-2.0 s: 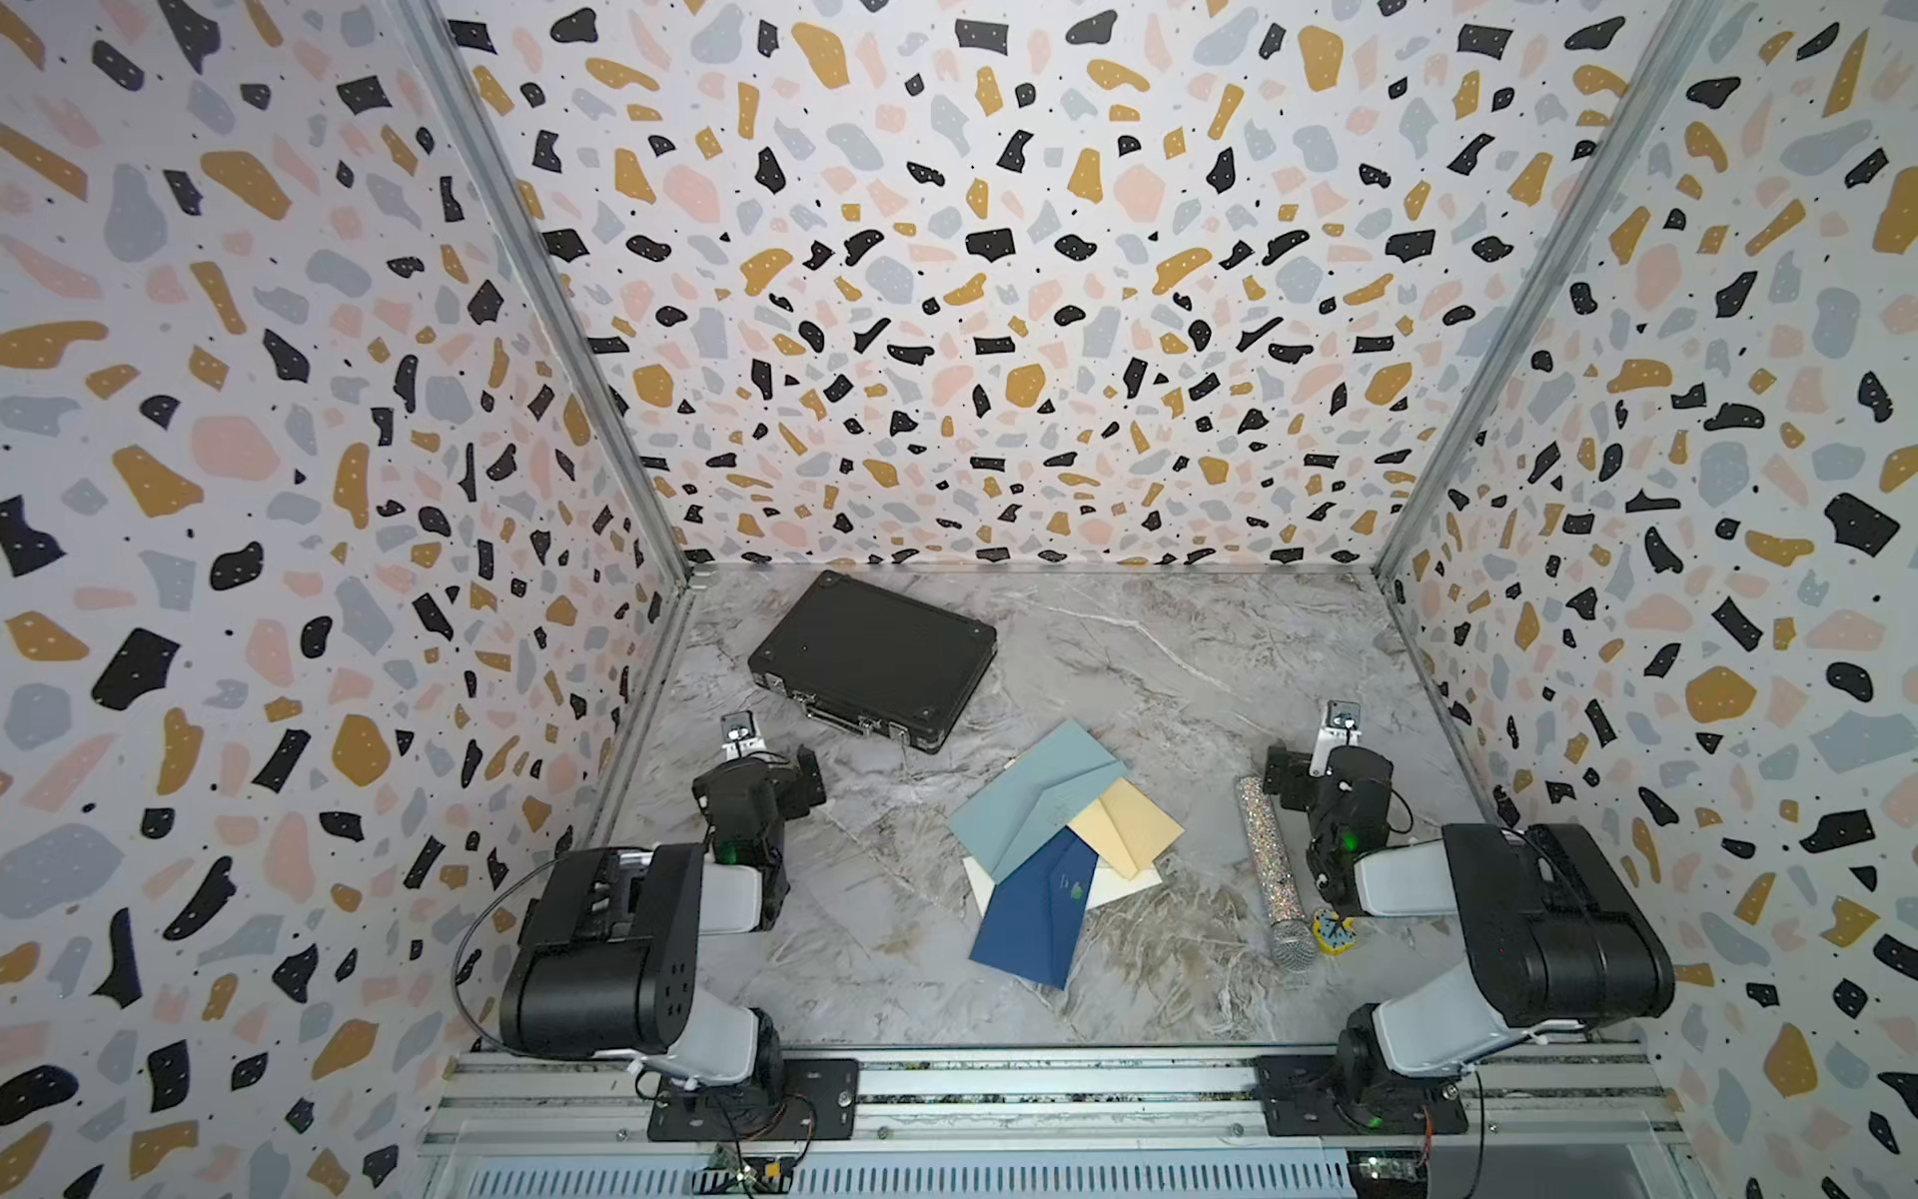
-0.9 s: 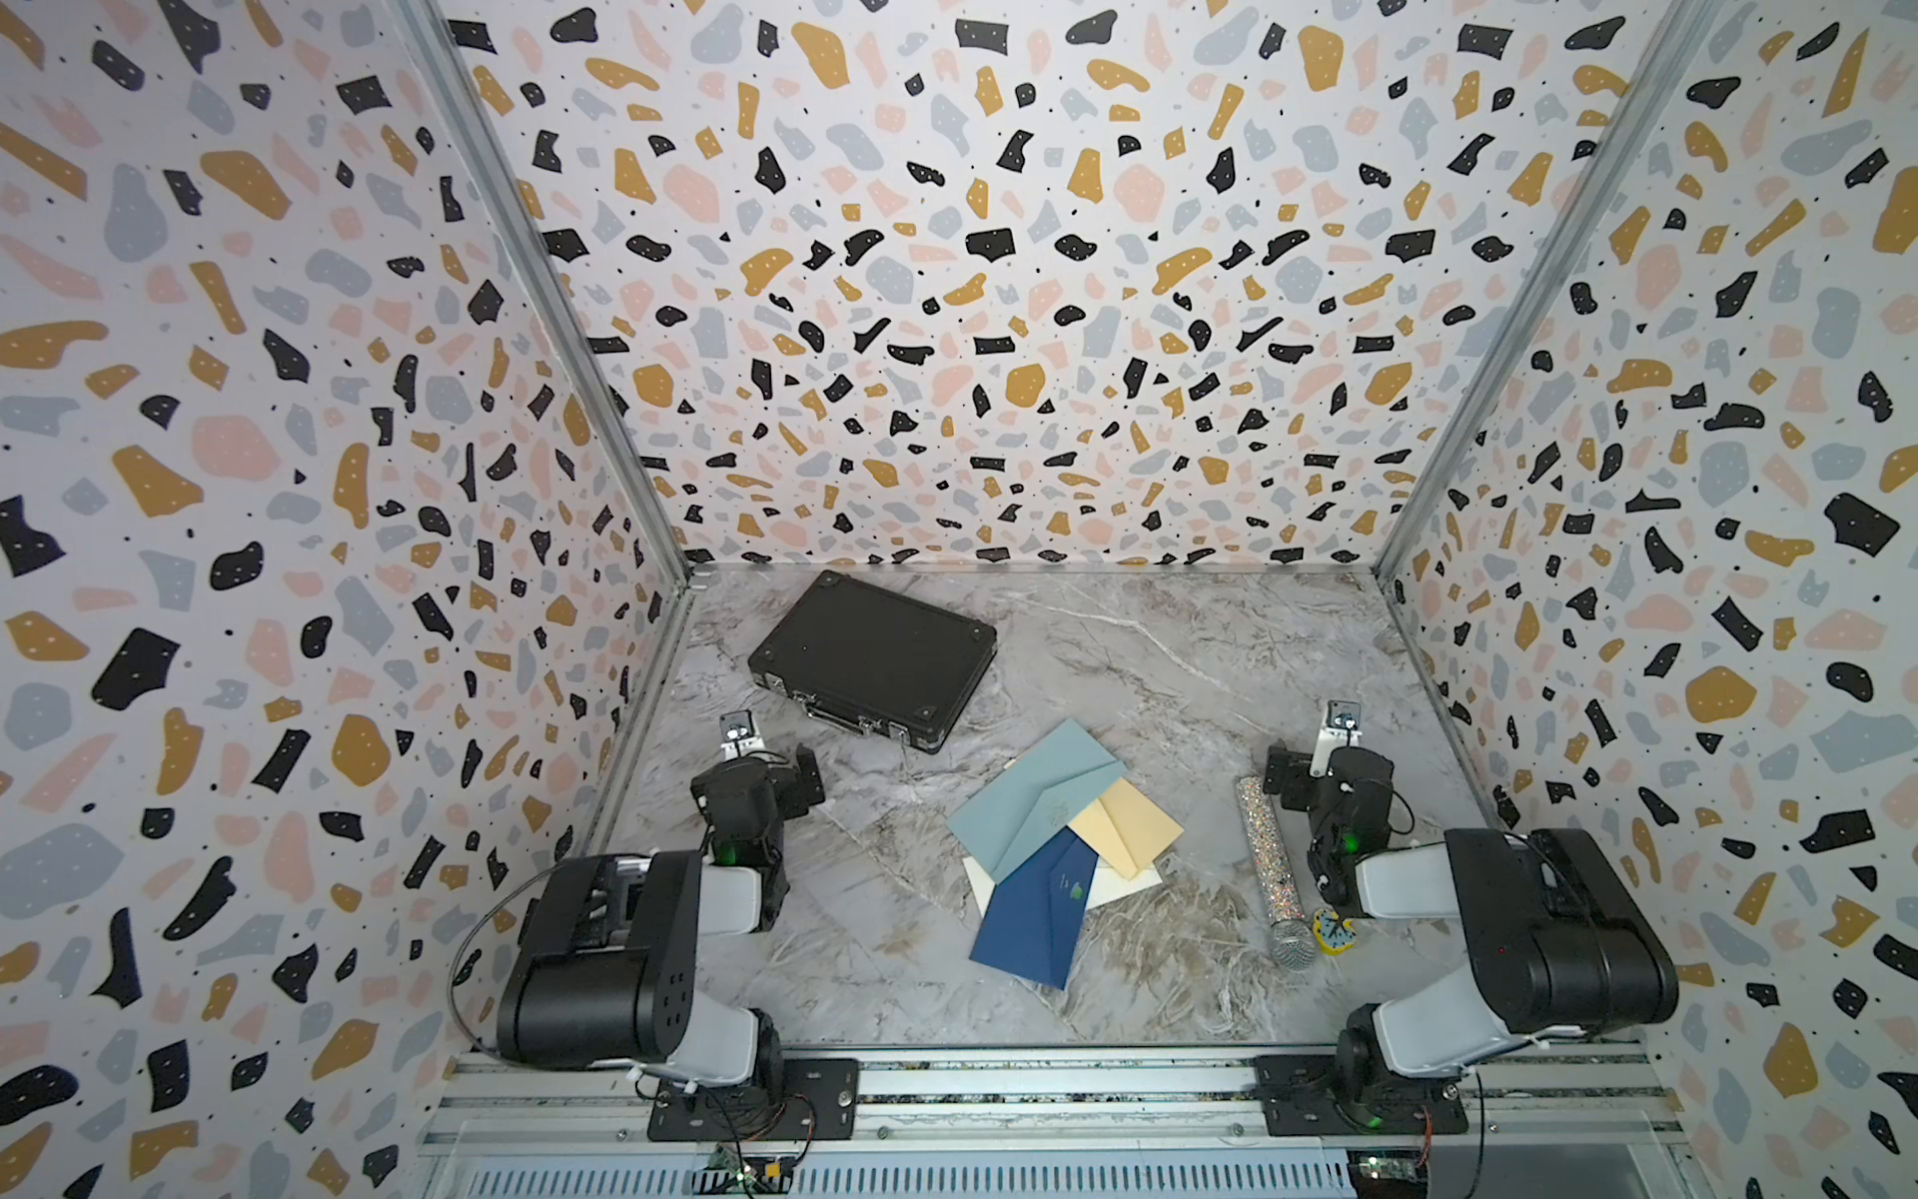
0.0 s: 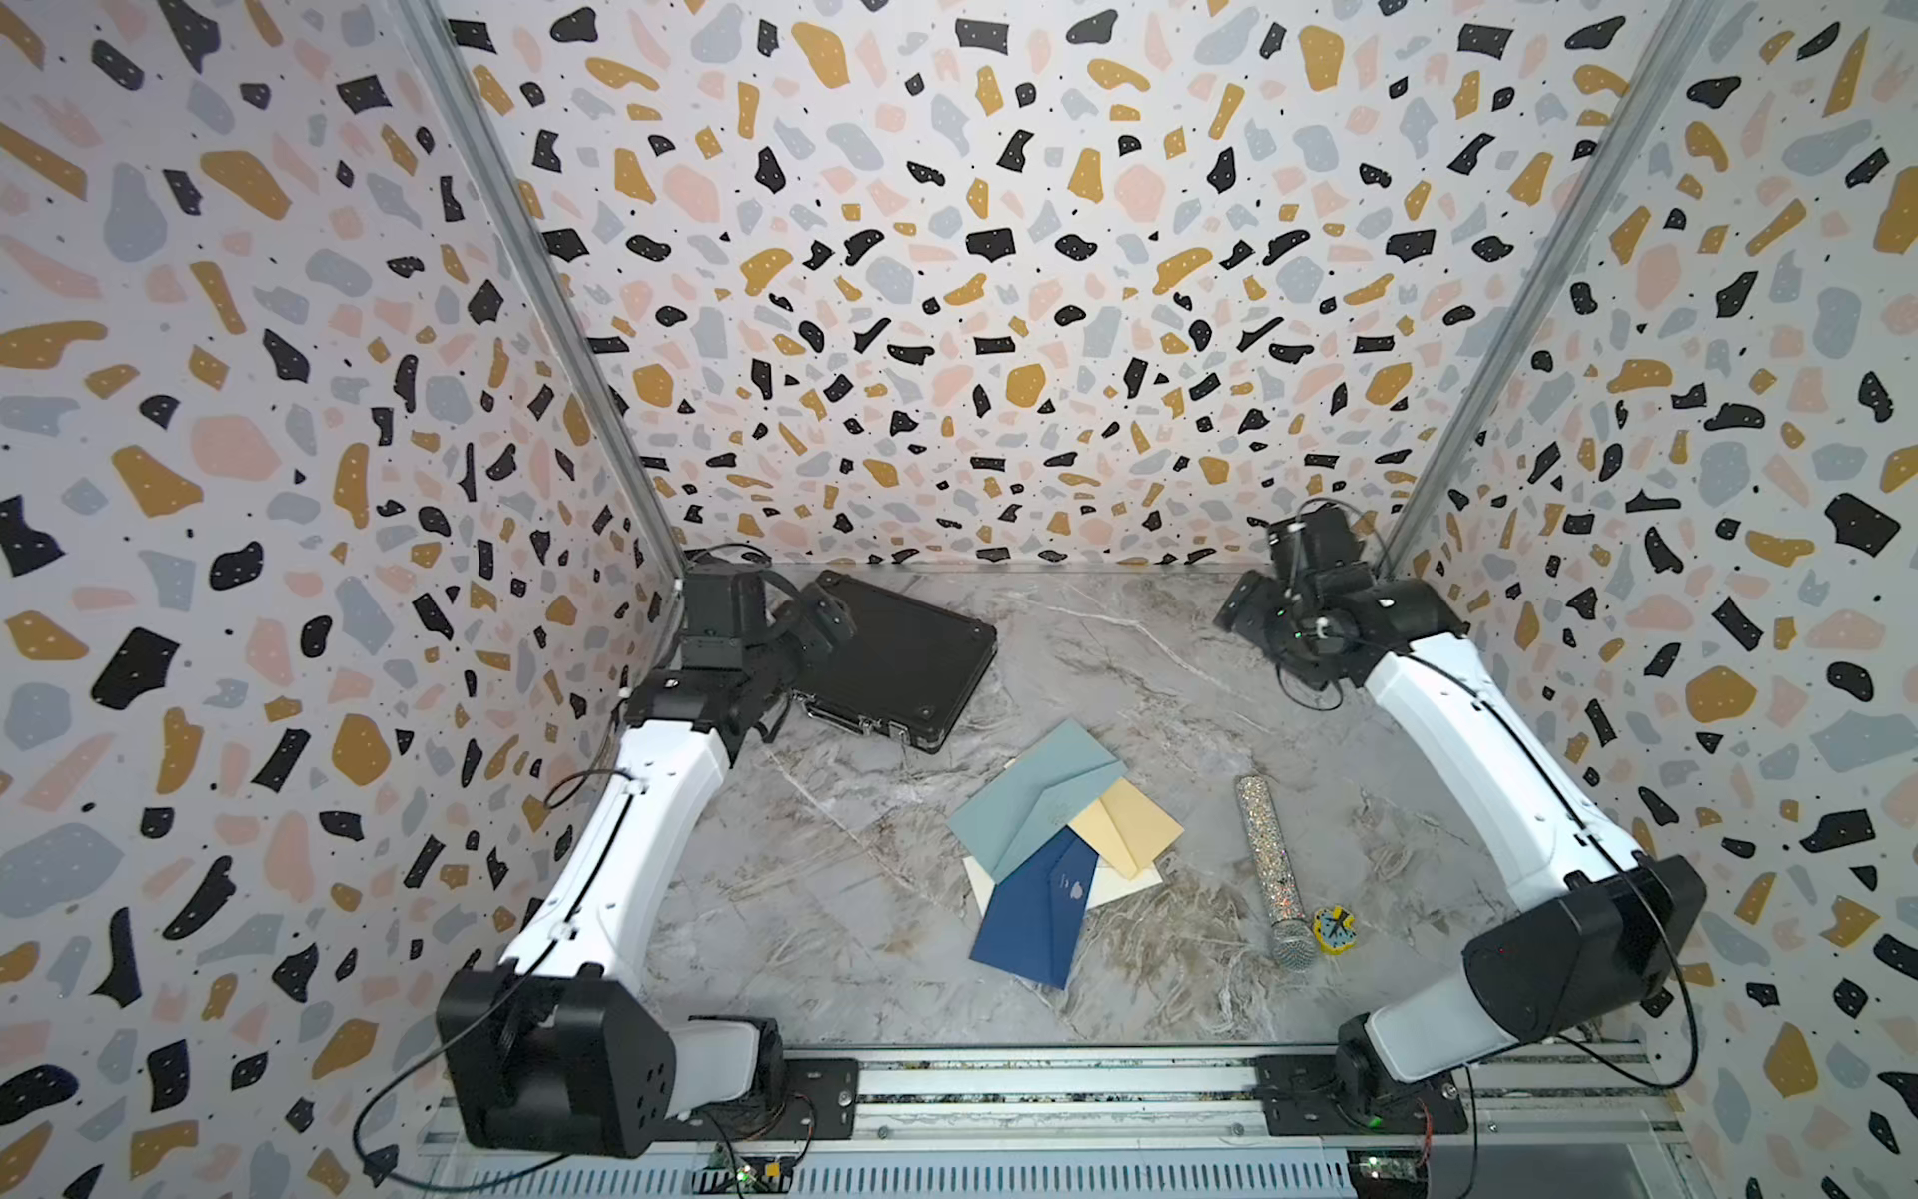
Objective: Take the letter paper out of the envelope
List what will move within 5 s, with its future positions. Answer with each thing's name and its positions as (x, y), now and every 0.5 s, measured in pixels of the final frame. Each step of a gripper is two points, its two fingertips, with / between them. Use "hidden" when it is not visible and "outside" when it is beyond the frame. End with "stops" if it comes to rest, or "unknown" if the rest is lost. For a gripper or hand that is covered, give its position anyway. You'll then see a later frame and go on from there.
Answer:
light teal envelope: (1037, 797) (1037, 797) (1037, 797) (1037, 797) (1034, 794) (1028, 786) (1031, 748) (1073, 650) (1067, 626) (1043, 597) (1035, 596)
white folded letter paper: hidden hidden hidden hidden hidden hidden hidden (1085, 653) (1079, 629) (1058, 597) (1050, 596)
left gripper: (848, 626)/(809, 588) (920, 755)/(914, 719) (938, 820)/(878, 796) (919, 855)/(854, 833) (915, 866)/(849, 844) (925, 858)/(859, 834) (942, 807)/(889, 778) (953, 698)/(944, 659) (989, 632)/(989, 602) (992, 591)/(995, 573) (1012, 578)/(1012, 569)
right gripper: (1220, 617)/(1256, 576) (1112, 755)/(1166, 767) (1037, 790)/(1093, 806) (1016, 806)/(1066, 828) (1009, 808)/(1050, 828) (1023, 798)/(1045, 808) (1042, 747)/(1053, 752) (1100, 665)/(1106, 656) (1100, 644)/(1100, 635) (1079, 611)/(1079, 605) (1071, 614)/(1071, 607)

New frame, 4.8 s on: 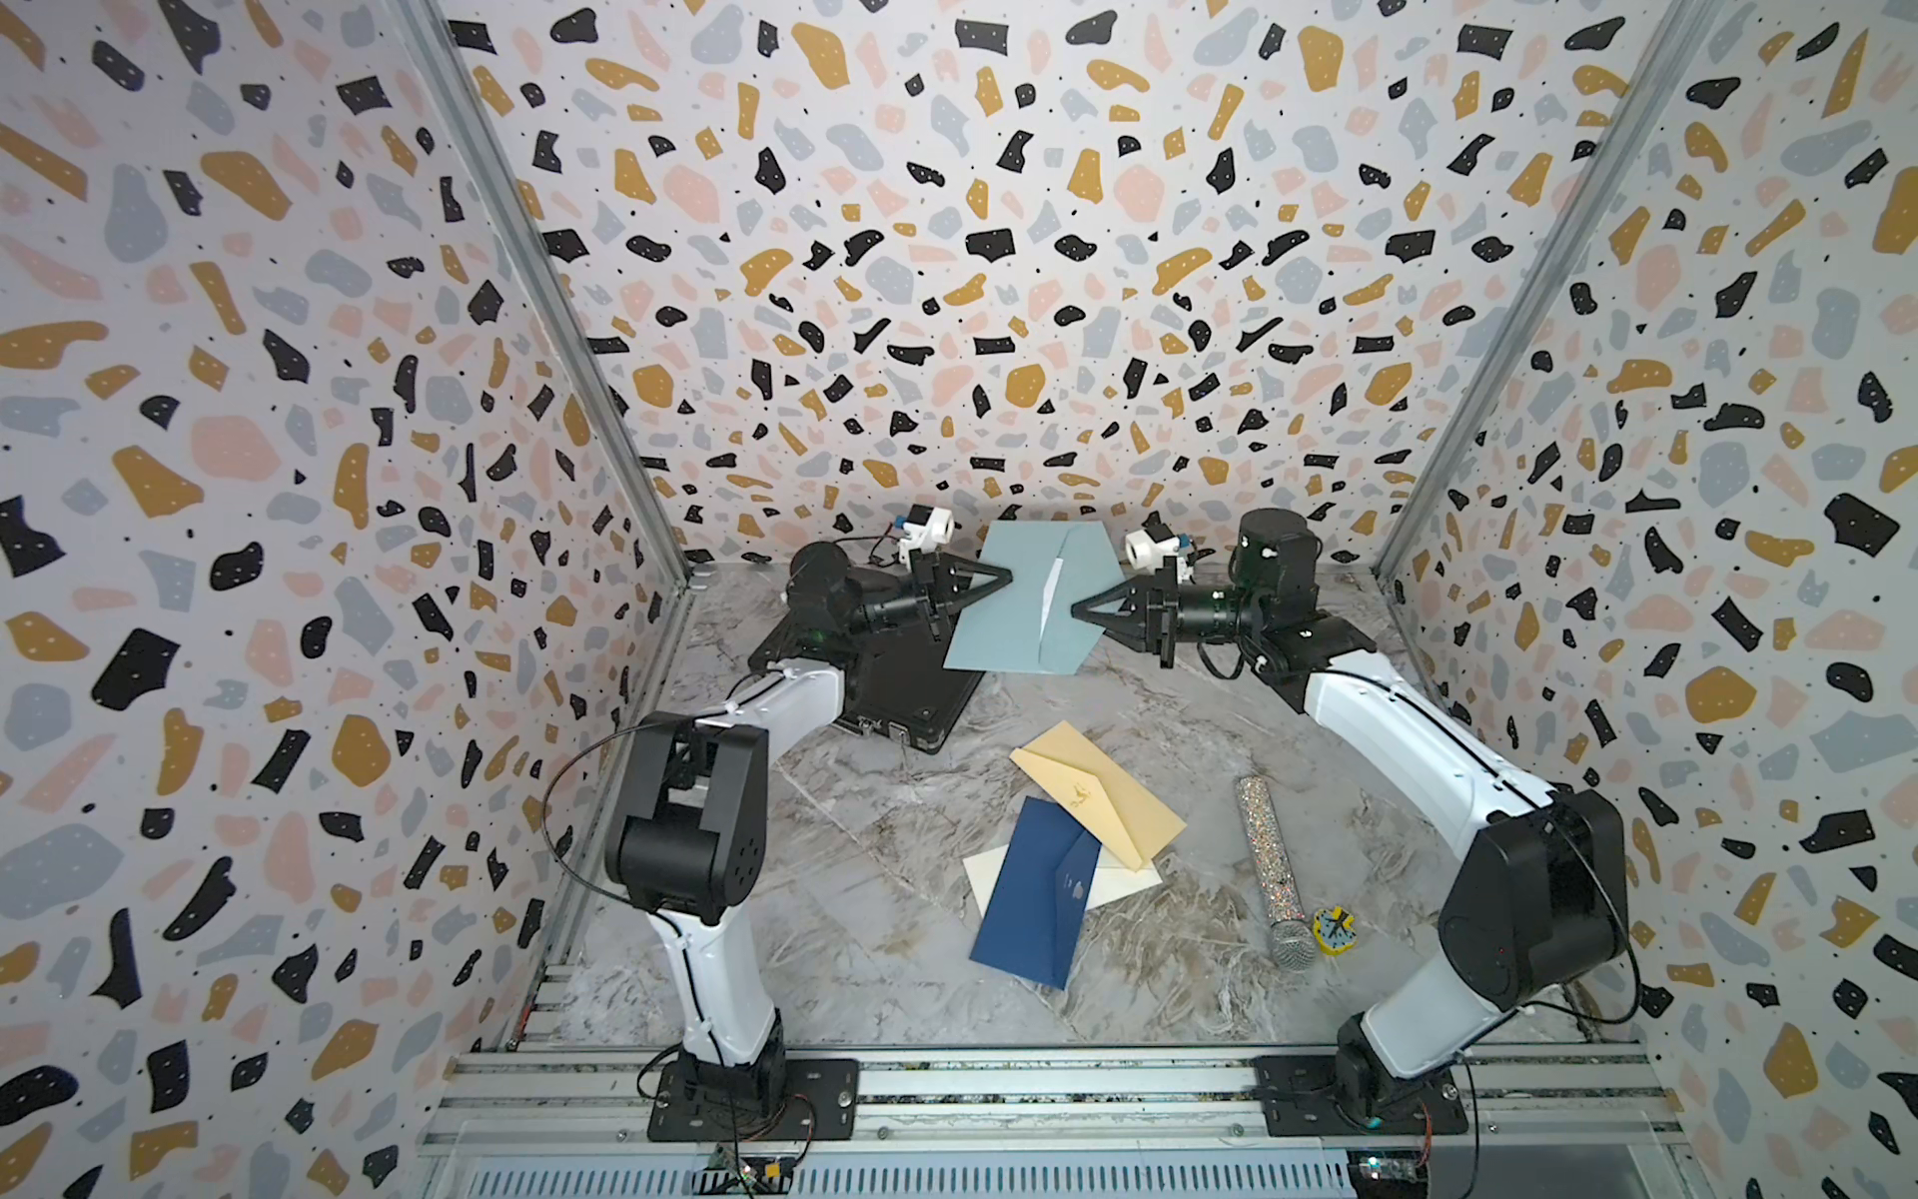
light teal envelope: (1034, 597) (1037, 595) (1041, 594) (1043, 595) (1045, 596) (1084, 608) (1113, 613) (1091, 608) (1083, 611) (1075, 614) (1141, 629)
white folded letter paper: (1049, 597) (1051, 595) (1052, 594) (1052, 595) (1052, 596) (1087, 605) (1113, 610) (1091, 608) (1083, 611) stops
left gripper: (1010, 579)/(1010, 570) (1017, 577)/(1017, 568) (1022, 576)/(1022, 567) (1020, 580)/(1020, 571) (1019, 583)/(1019, 574) (1007, 606)/(1014, 584) (1033, 622)/(1049, 593) (1085, 626)/(1103, 608) (1081, 624)/(1093, 610) (1077, 621)/(1082, 611) (1070, 623)/(1073, 614)
right gripper: (1070, 611)/(1070, 605) (1073, 618)/(1073, 611) (1074, 624)/(1074, 615) (1069, 628)/(1069, 619) (1063, 631)/(1063, 622) (1097, 644)/(1097, 635) (1132, 656)/(1134, 647) (1121, 674)/(1127, 665) (1111, 680)/(1118, 671) (1100, 685)/(1109, 676) (1154, 687)/(1162, 679)

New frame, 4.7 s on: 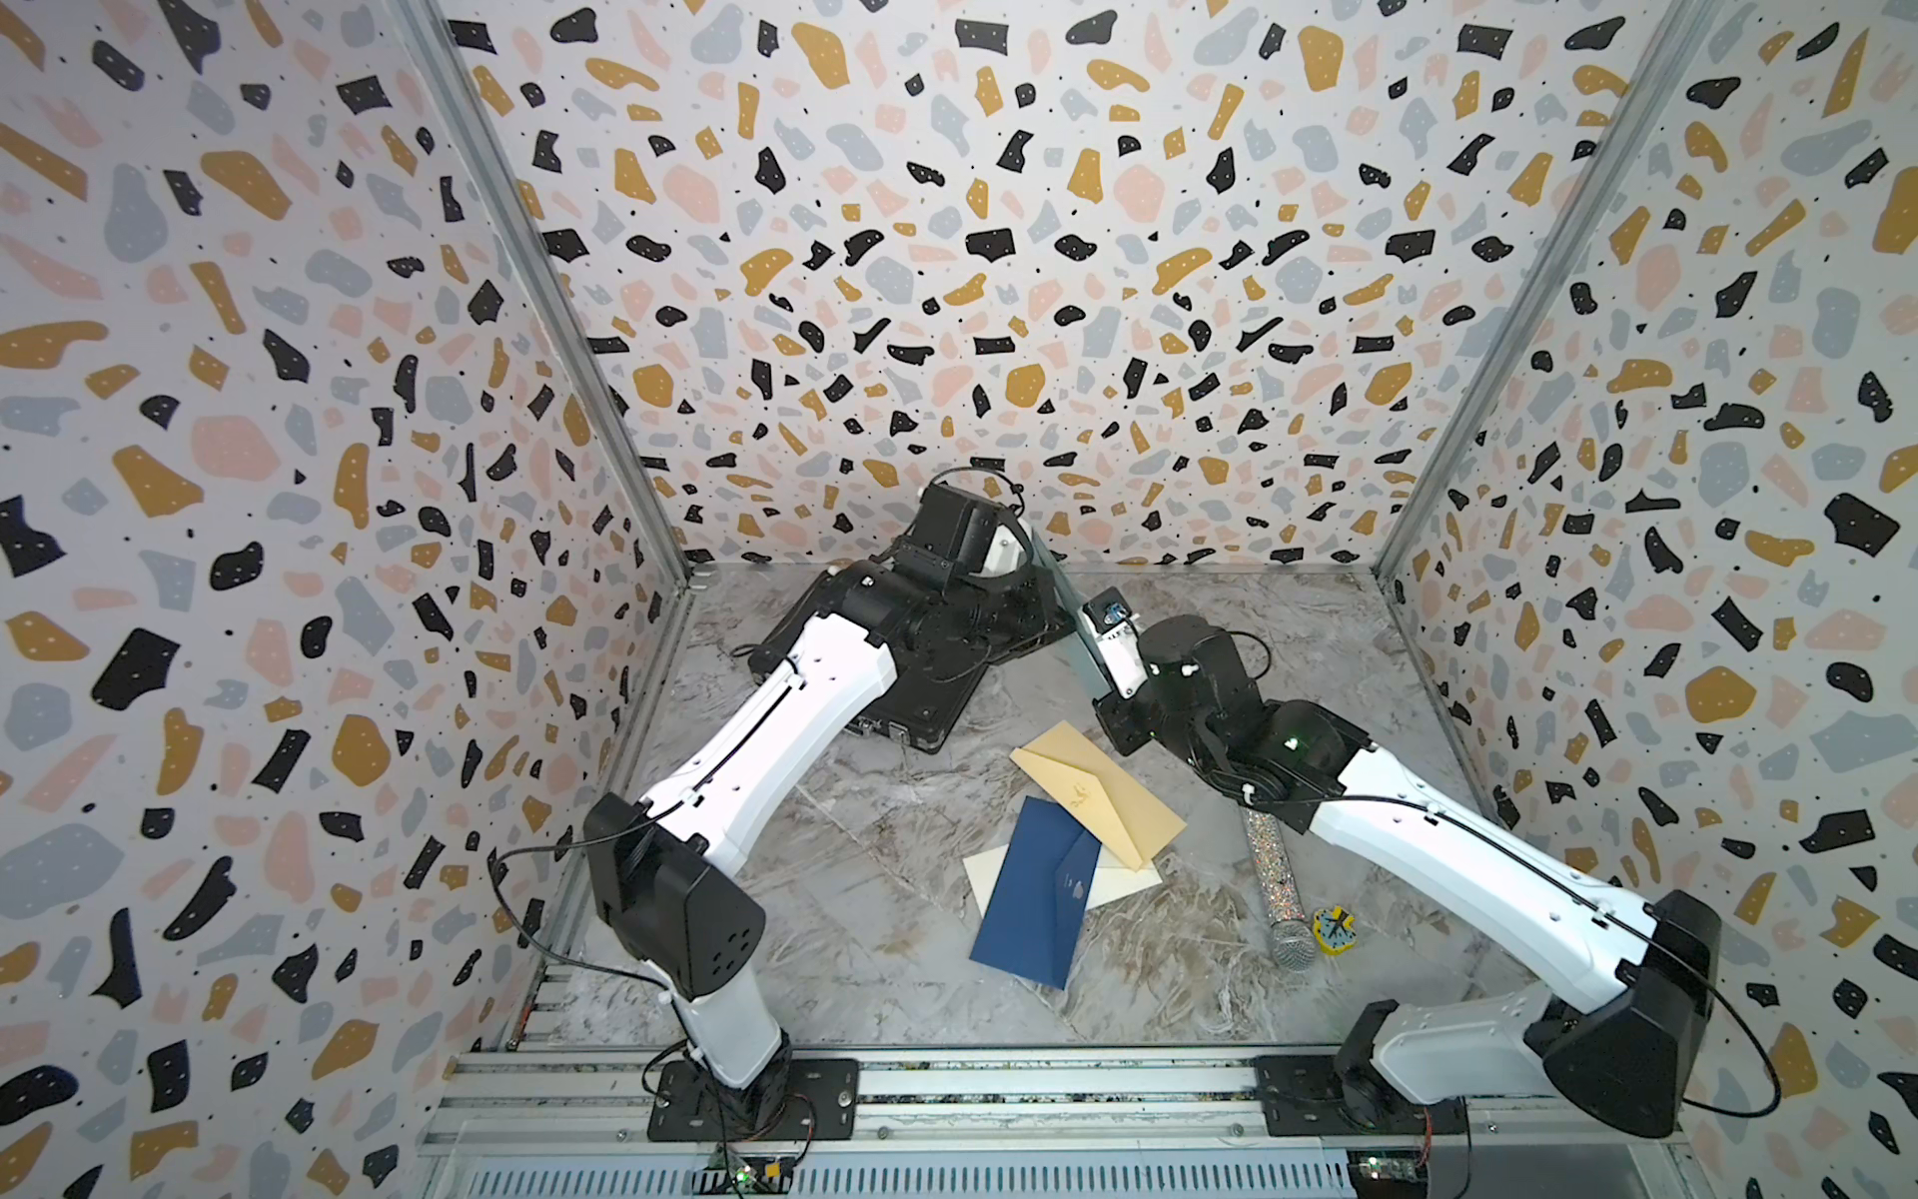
light teal envelope: (1073, 614) (1175, 636) (1277, 658) (1307, 701) (1316, 742) stops
white folded letter paper: (1073, 614) (1073, 624) (1073, 634) (1076, 655) (1079, 674) (1082, 674) (1097, 662) (1118, 653) stops
left gripper: (1076, 620)/(1079, 611) (1068, 625)/(1069, 616) (1060, 629)/(1060, 620) (1059, 649)/(1059, 640) (1061, 668)/(1061, 659) (1064, 665)/(1064, 656) (1079, 656)/(1079, 647) (1094, 644)/(1094, 635) stops
right gripper: (1097, 686)/(1106, 677) (1183, 688)/(1190, 680) (1268, 689)/(1275, 683) (1308, 719)/(1313, 712) (1334, 750)/(1337, 735) (1349, 752)/(1352, 707) (1271, 701)/(1250, 659) (1196, 689)/(1190, 647) (1180, 689)/(1172, 650) stops

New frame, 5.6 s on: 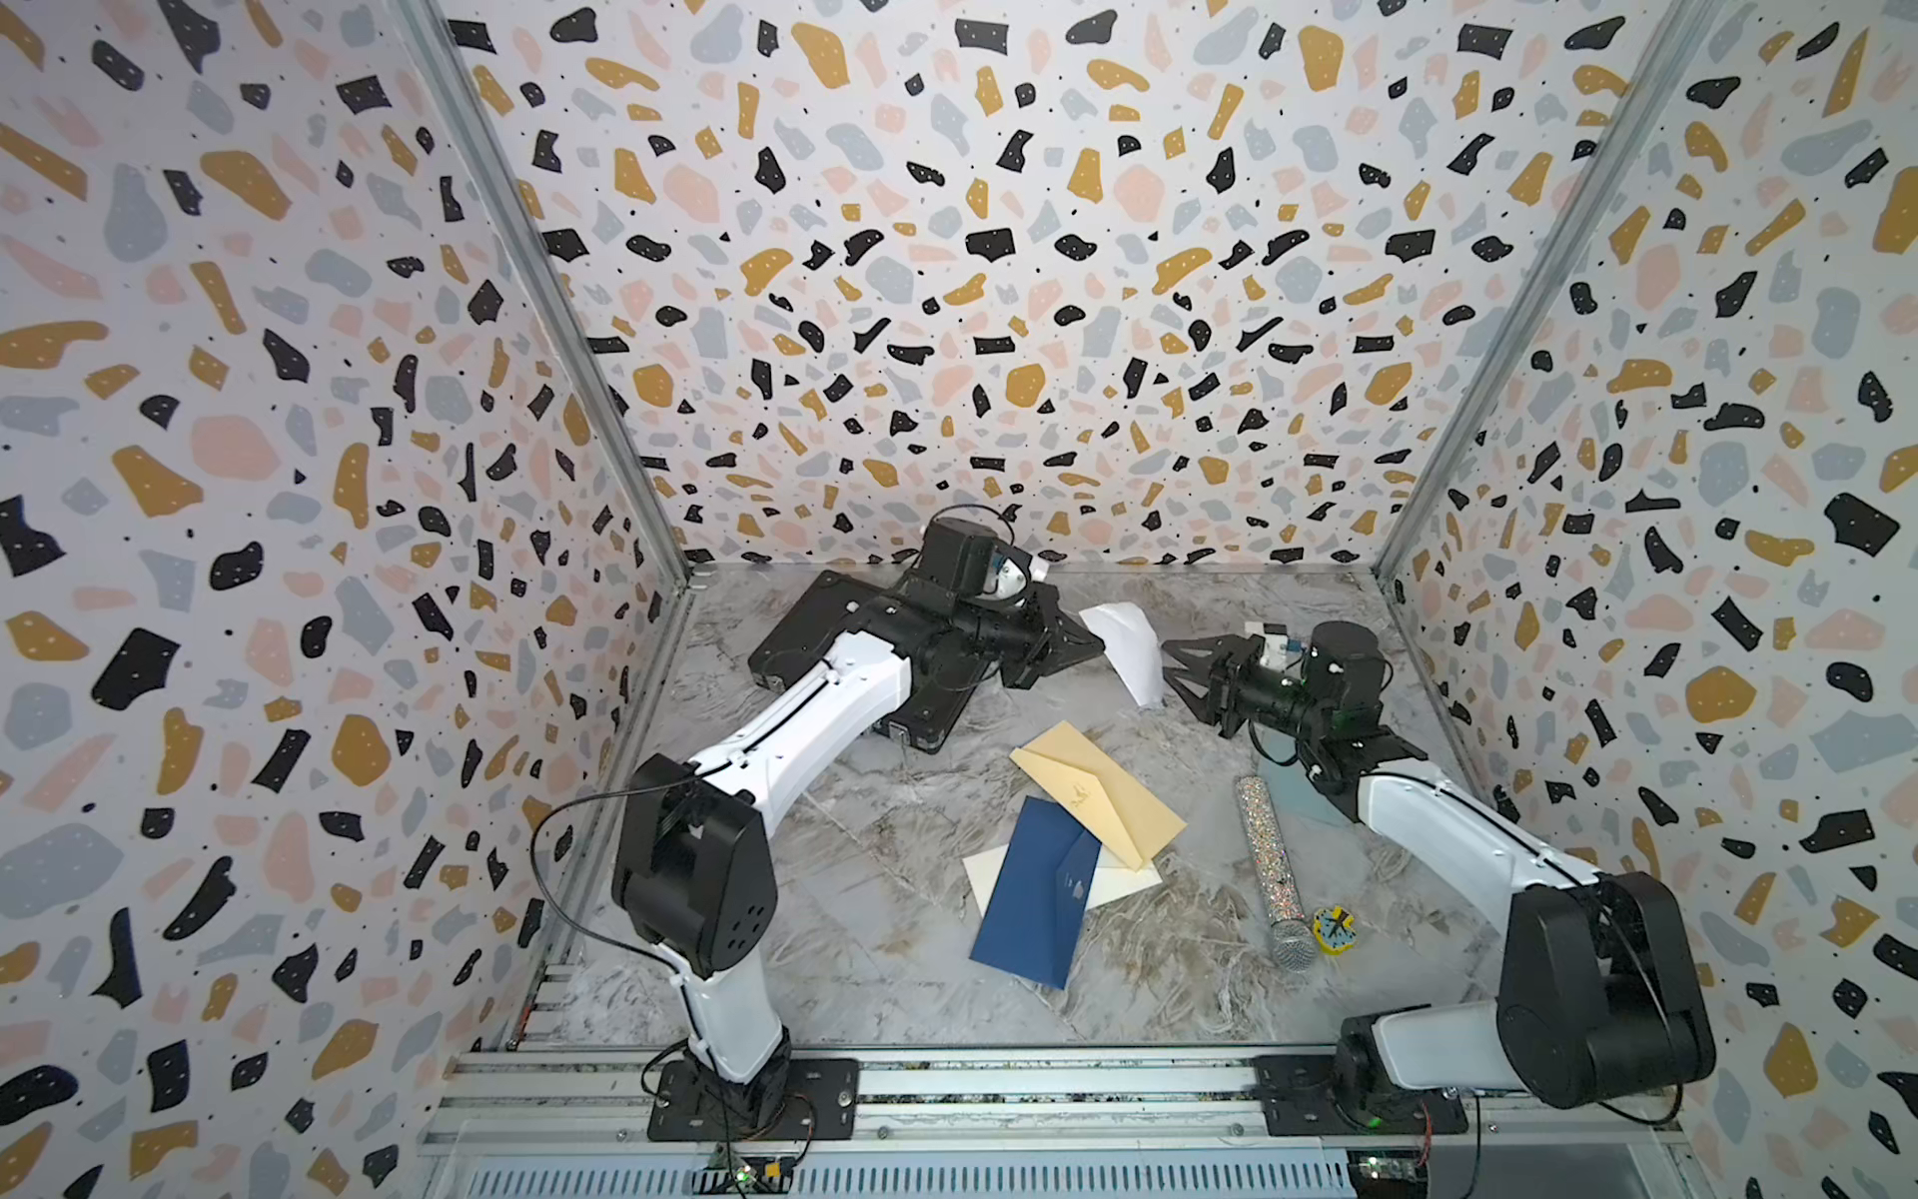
left gripper: (1103, 647)/(1103, 638) (1105, 650)/(1105, 641) (1110, 651)/(1110, 641) (1114, 638)/(1114, 626) (1090, 648)/(1103, 624) (1059, 665)/(1088, 626) (1036, 681)/(1075, 633) (1047, 701)/(1073, 665) (1051, 697)/(1068, 674) stops
right gripper: (1166, 677)/(1163, 641) (1168, 665)/(1168, 619) (1161, 671)/(1158, 628) (1153, 654)/(1147, 637) (1148, 661)/(1146, 649) (1145, 673)/(1147, 661) (1139, 685)/(1145, 673) (1126, 694)/(1132, 682) stops

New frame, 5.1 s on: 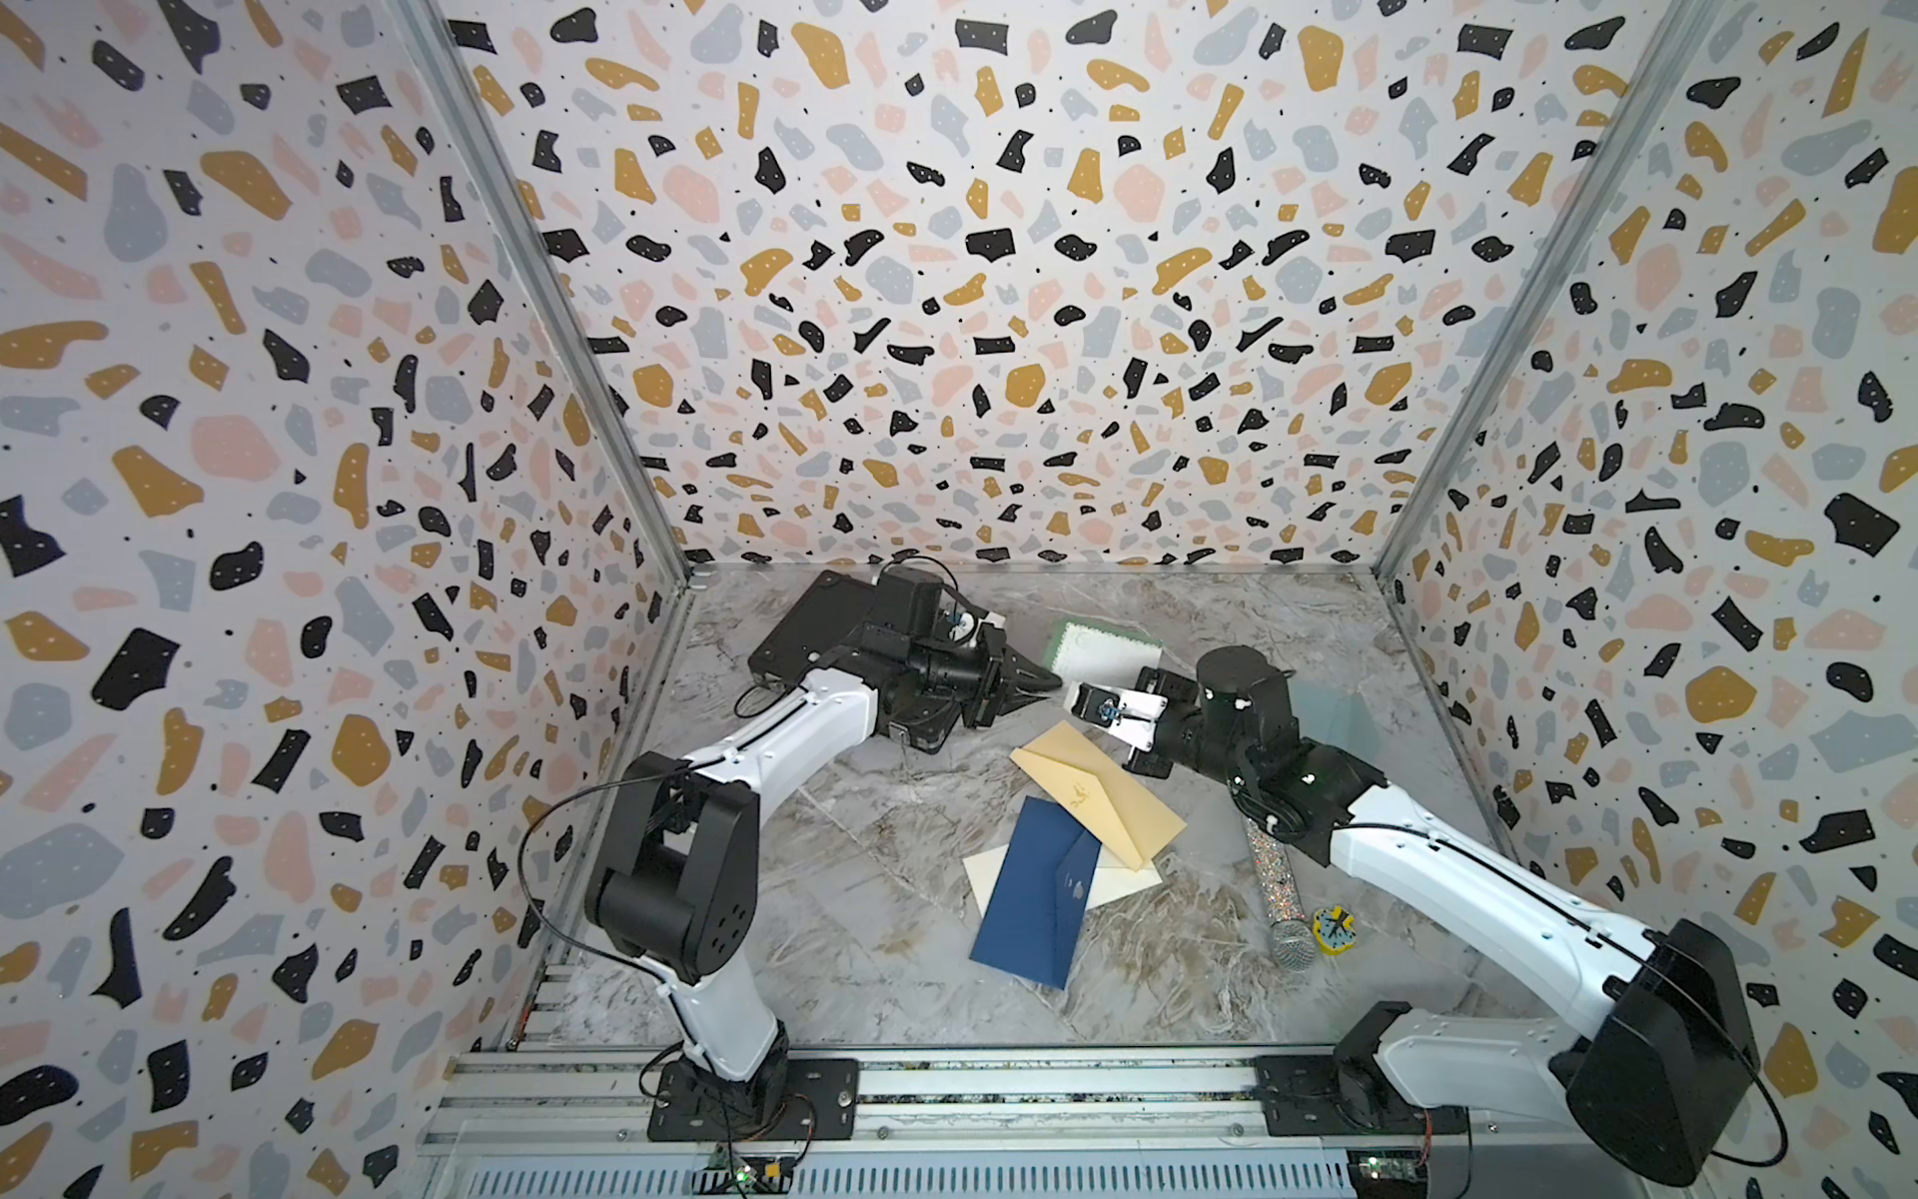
white folded letter paper: (1100, 668) (1094, 665) (1091, 654) (948, 670) (833, 771) (786, 792) stops
left gripper: (1058, 689)/(1061, 680) (1064, 665)/(1064, 656) (1061, 643)/(1061, 634) (915, 675)/(915, 663) (811, 757)/(808, 745) (773, 765)/(772, 751) (765, 759)/(764, 731) (776, 758)/(766, 709) (840, 757)/(836, 707) (946, 786)/(984, 739) (959, 791)/(992, 746)
right gripper: (1115, 695)/(1121, 683) (1097, 716)/(1109, 692) (1086, 753)/(1115, 709) (1119, 730)/(1162, 708) (1114, 744)/(1159, 726) (1106, 752)/(1151, 734) (1099, 760)/(1143, 743) (1087, 770)/(1125, 749) (1078, 783)/(1104, 751) (1080, 808)/(1098, 773) (1073, 814)/(1088, 793)

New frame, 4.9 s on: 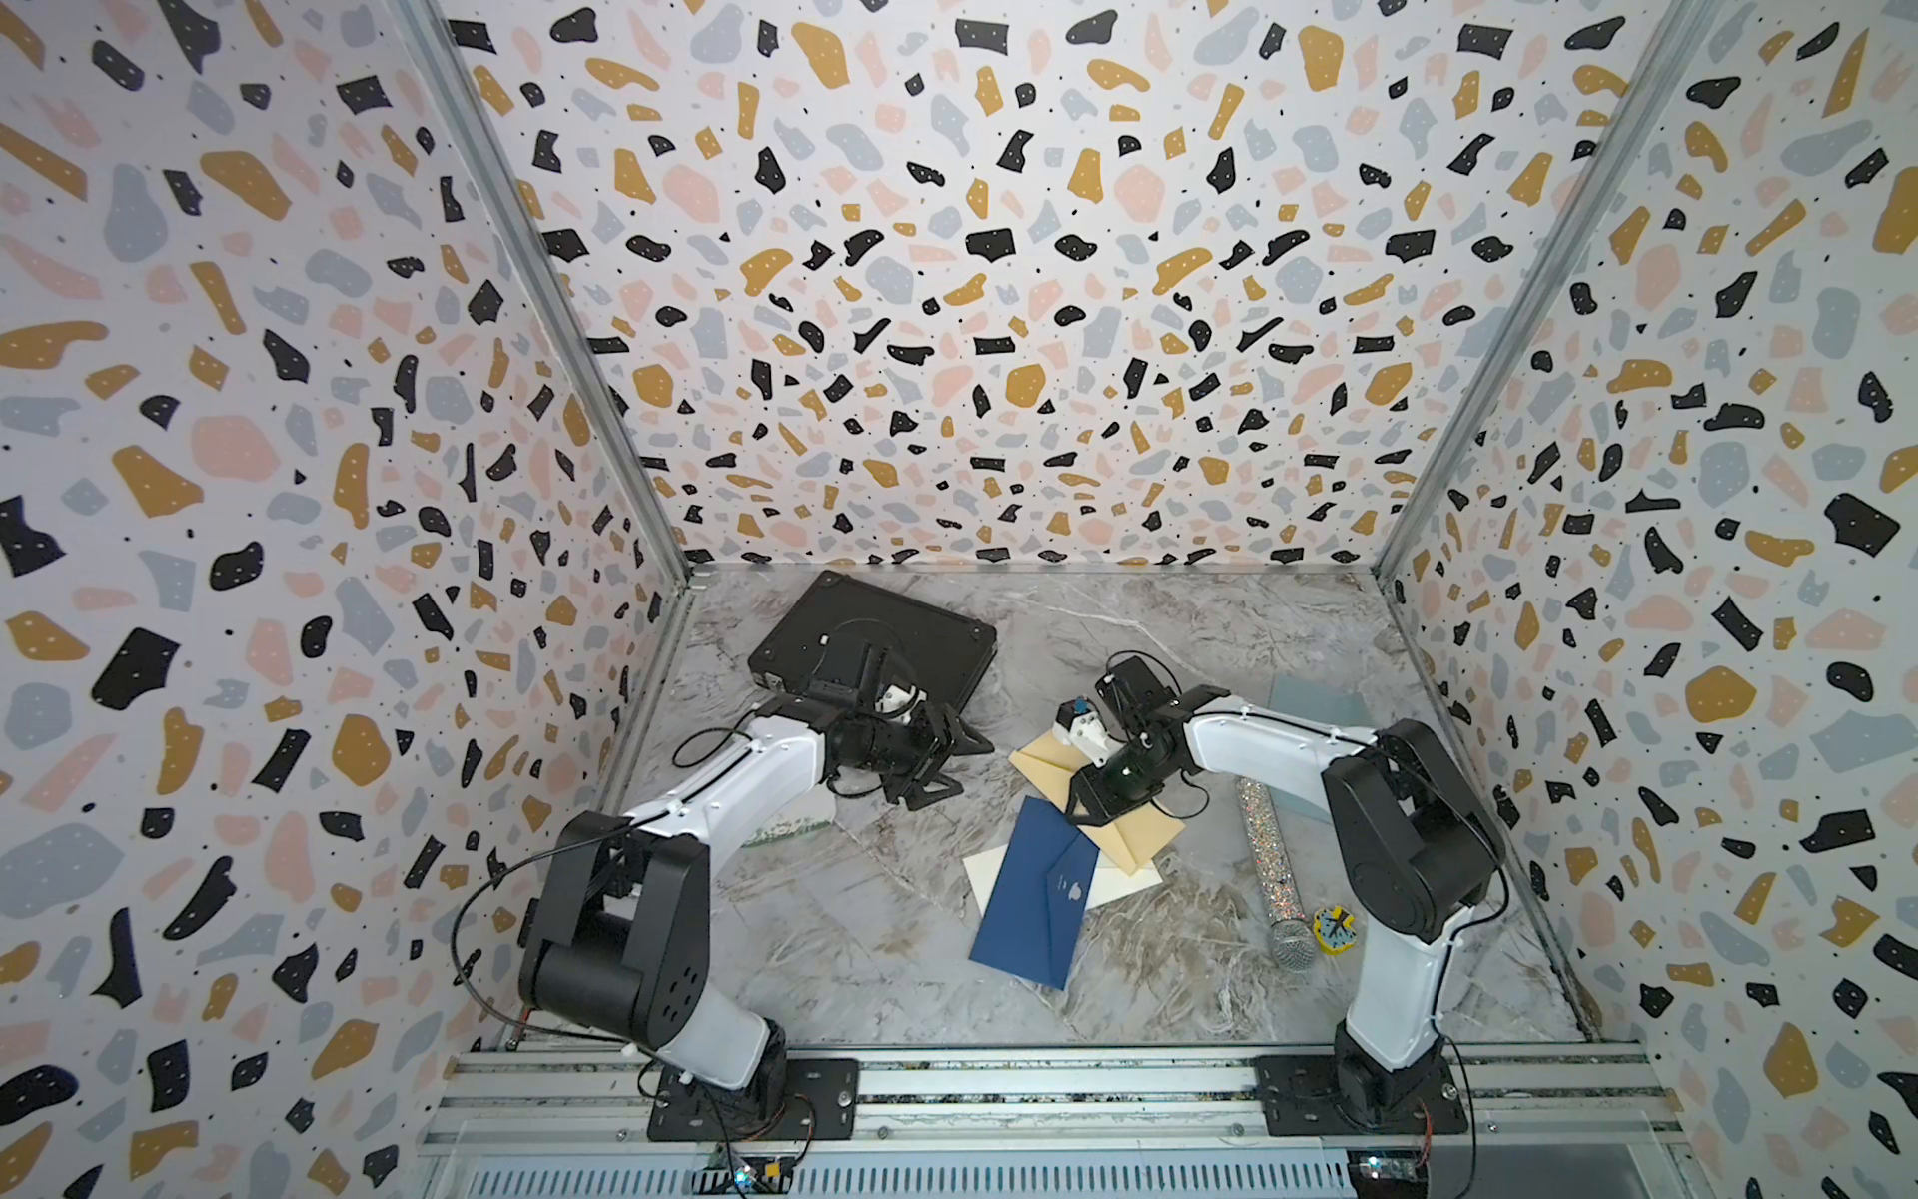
yellow envelope: (1097, 797) (1089, 762) (1073, 722) (1063, 733) (1059, 725) (1057, 698) (1066, 632) (1076, 607) (1082, 624) stops
left gripper: (959, 791)/(992, 746) (954, 744)/(980, 700) (953, 691)/(974, 648) (976, 713)/(1008, 667) (973, 731)/(999, 688) (981, 687)/(994, 666) (994, 612)/(997, 599) (1002, 589)/(1006, 576) stops
right gripper: (1070, 815)/(1088, 788) (1088, 781)/(1096, 769) (1100, 746)/(1105, 734) (1100, 757)/(1103, 745) (1098, 751)/(1101, 738) (1081, 742)/(1093, 713) (1083, 734)/(1082, 679) (1104, 709)/(1076, 650) (1099, 682)/(1083, 640) (1094, 680)/(1086, 651) (1100, 671)/(1097, 656)

